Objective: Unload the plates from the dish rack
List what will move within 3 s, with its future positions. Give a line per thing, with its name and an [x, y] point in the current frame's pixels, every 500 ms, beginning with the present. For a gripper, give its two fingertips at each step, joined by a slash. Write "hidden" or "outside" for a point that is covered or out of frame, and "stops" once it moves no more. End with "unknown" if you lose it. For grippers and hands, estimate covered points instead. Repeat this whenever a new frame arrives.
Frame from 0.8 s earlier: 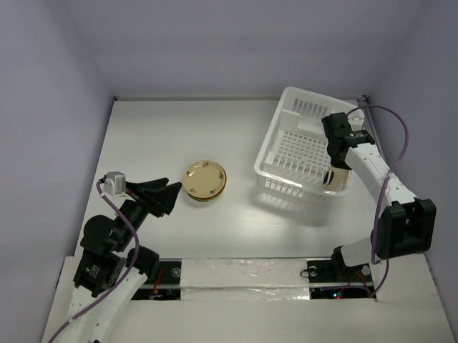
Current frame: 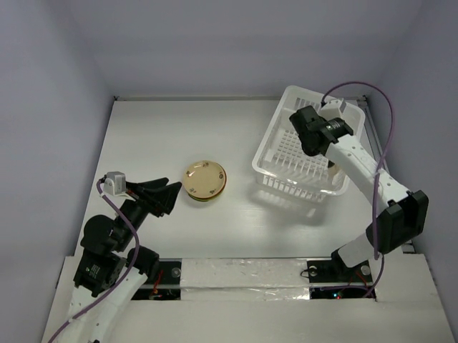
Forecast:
cream plate with black patch: [335, 169] [259, 144] [209, 170] [202, 178] stops
left gripper: [168, 179]/[182, 184] [169, 178]/[182, 181] [168, 175]/[182, 177] [168, 174]/[182, 175] [163, 169]/[179, 171] [155, 162]/[174, 165] [147, 155]/[169, 159]
right gripper: [323, 157]/[330, 159] [272, 141]/[275, 146] [224, 163]/[226, 168] [213, 168]/[217, 174] [242, 165]/[249, 169] [286, 161]/[297, 163] [331, 157]/[345, 156]

